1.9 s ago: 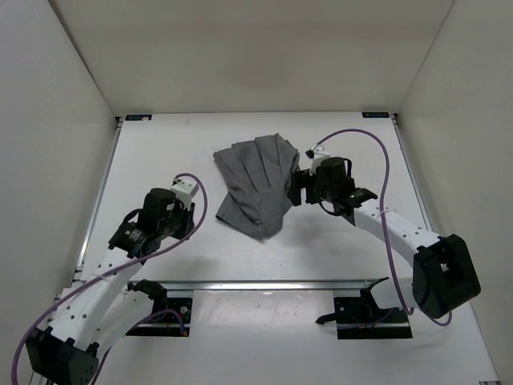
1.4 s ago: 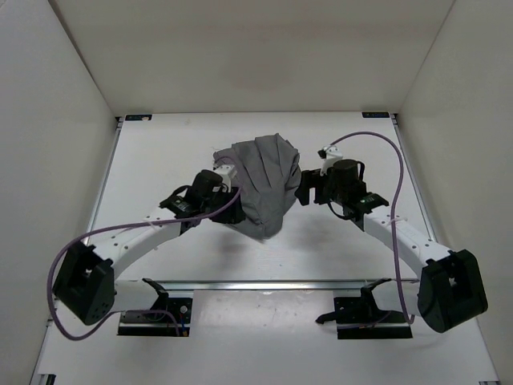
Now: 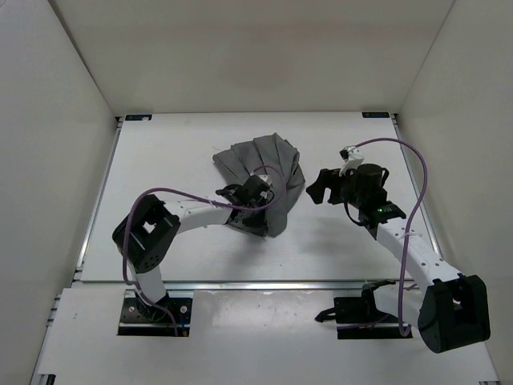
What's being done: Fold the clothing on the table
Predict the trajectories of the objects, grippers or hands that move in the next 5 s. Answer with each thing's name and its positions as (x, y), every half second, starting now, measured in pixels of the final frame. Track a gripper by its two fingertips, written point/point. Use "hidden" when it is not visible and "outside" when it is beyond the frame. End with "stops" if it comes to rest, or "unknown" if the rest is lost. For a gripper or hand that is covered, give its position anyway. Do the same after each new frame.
grey pleated skirt: (260, 181) (267, 168) (252, 175) (240, 181) (240, 181) (240, 181) (236, 182) (229, 182) (223, 183) (232, 165) (241, 182)
robot's left gripper: (266, 224)/(266, 224) (251, 129)/(251, 129) (203, 180)/(203, 180) (201, 182)/(201, 182) (201, 183)/(201, 183) (201, 184)/(201, 184) (195, 183)/(195, 183) (203, 219)/(203, 219) (202, 220)/(202, 220) (195, 185)/(195, 185) (201, 237)/(201, 237)
robot's right gripper: (308, 188)/(327, 184) (304, 204)/(304, 204) (266, 218)/(271, 218) (244, 227)/(254, 225) (241, 237)/(250, 236) (233, 234)/(238, 236) (266, 217)/(266, 217) (298, 206)/(300, 207) (271, 210)/(279, 213) (293, 176)/(293, 176) (305, 231)/(305, 231)

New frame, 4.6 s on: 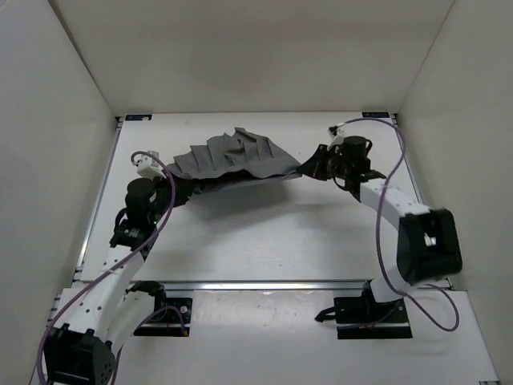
grey pleated skirt: (234, 161) (242, 186) (248, 194) (252, 189) (257, 197) (258, 179) (253, 128) (259, 190) (261, 199) (264, 198) (269, 181)
robot's left gripper: (194, 181)/(194, 181) (201, 235)/(201, 235) (205, 230)/(205, 230) (202, 231)/(202, 231) (184, 157)/(184, 157) (195, 116)/(195, 116) (204, 165)/(204, 165) (210, 228)/(210, 228) (207, 240)/(207, 240) (207, 220)/(207, 220) (215, 151)/(220, 146)
robot's right gripper: (297, 170)/(297, 170) (305, 234)/(307, 234) (298, 238)/(305, 241) (298, 223)/(298, 223) (323, 155)/(323, 155) (310, 107)/(310, 107) (310, 158)/(310, 158) (306, 228)/(306, 228) (313, 239)/(313, 239) (318, 222)/(318, 222) (316, 156)/(318, 157)

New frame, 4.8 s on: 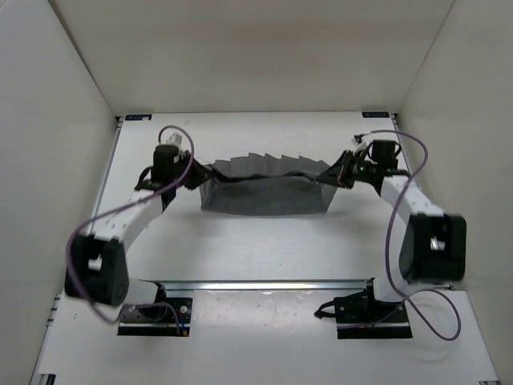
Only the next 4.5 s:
grey pleated skirt: (267, 187) (271, 173) (271, 173) (271, 173) (270, 172) (264, 169) (251, 170) (238, 171) stops
robot's left gripper: (213, 174)/(213, 174) (210, 152)/(217, 145) (204, 206)/(213, 199) (204, 195)/(211, 188) (210, 190)/(210, 190) (217, 196)/(217, 196) (218, 197)/(218, 197) (217, 200)/(222, 195) (191, 190)/(202, 181) (199, 194)/(217, 186)
robot's right gripper: (317, 178)/(317, 178) (319, 145)/(323, 148) (325, 186)/(333, 192) (321, 197)/(332, 210) (316, 189)/(317, 190) (309, 141)/(309, 141) (219, 181)/(219, 181) (220, 191)/(225, 190) (242, 172)/(252, 157) (293, 171)/(309, 162)

